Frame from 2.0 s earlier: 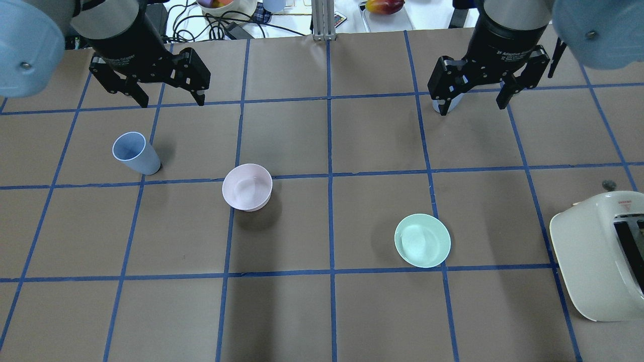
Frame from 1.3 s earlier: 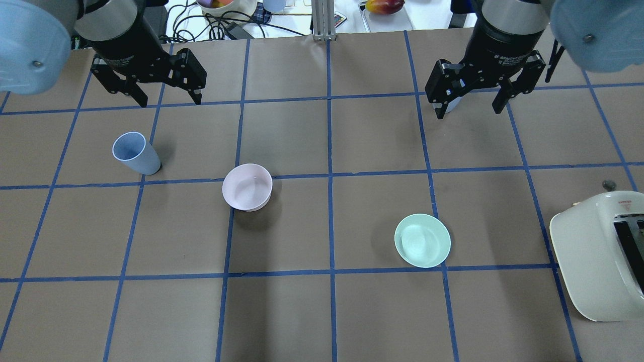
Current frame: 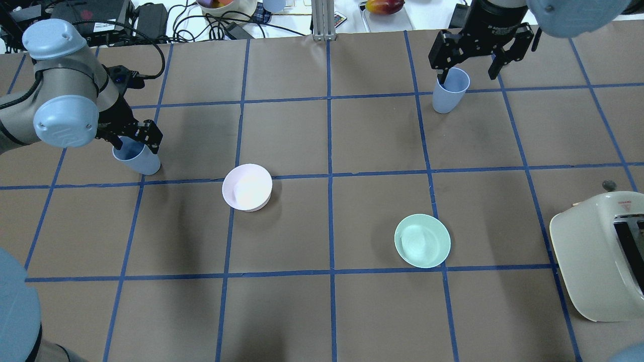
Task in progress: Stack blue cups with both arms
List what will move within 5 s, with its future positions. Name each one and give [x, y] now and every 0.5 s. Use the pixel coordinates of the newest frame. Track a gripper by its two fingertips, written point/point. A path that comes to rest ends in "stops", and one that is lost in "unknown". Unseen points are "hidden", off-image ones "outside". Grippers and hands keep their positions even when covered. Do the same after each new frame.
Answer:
blue cup: [137, 153] [136, 152] [131, 145] [171, 112] [238, 94] [301, 92] [319, 100] [323, 104] [327, 104] stops
blue cup: [450, 89] [450, 89] [450, 89] [450, 89] [450, 90] [451, 90] [455, 84] [464, 69] [460, 65] [450, 62] [429, 54]
robot's left gripper: [121, 146]/[157, 150] [134, 151]/[153, 154] [142, 141]/[143, 141] [182, 103]/[183, 103] [260, 80]/[262, 80] [316, 79]/[318, 79] [330, 88]/[332, 88] [336, 94]/[337, 94] [339, 95]/[340, 94] [327, 90]/[349, 83] [304, 66]/[342, 53]
robot's right gripper: [442, 83]/[488, 79] [452, 44]/[492, 37] [455, 57]/[490, 51] [454, 75]/[488, 70] [453, 89]/[481, 86] [463, 94]/[466, 93] [467, 85]/[469, 85] [478, 70]/[480, 69] [475, 65]/[477, 65] [465, 62]/[467, 62] [447, 53]/[449, 53]

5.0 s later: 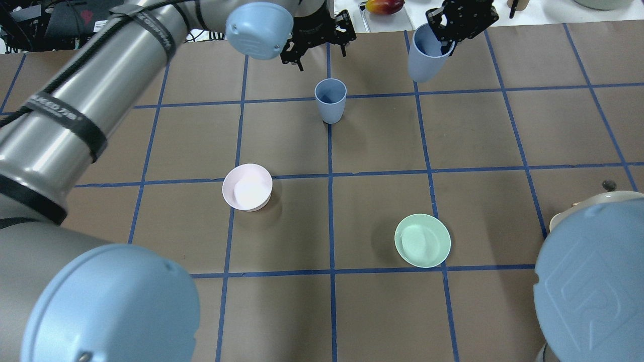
blue cup: [428, 53] [390, 57] [353, 60] [330, 72] [329, 74] [329, 75] [330, 75] [330, 78] [331, 86] stops
robot's left gripper: [300, 65]/[338, 52] [225, 67]/[273, 56] [165, 126]/[220, 120] [158, 129]/[210, 125] [156, 109]/[208, 108] stops
robot's right gripper: [444, 54]/[446, 54] [407, 58]/[409, 58] [361, 65]/[363, 65] [345, 75]/[347, 75] [344, 78]/[346, 78] [345, 77]/[347, 77] [345, 77]/[347, 77] [344, 76]/[350, 76] [334, 63]/[367, 68] [367, 50]/[408, 54] [419, 78]/[467, 77]

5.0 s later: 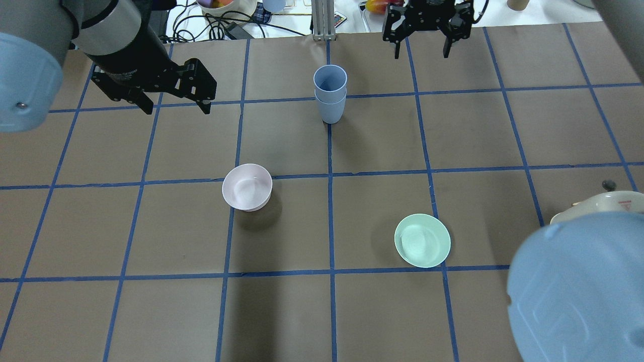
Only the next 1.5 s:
robot's right gripper: [422, 81]/[469, 80] [428, 102]/[478, 101] [430, 108]/[481, 107] [432, 102]/[484, 102]

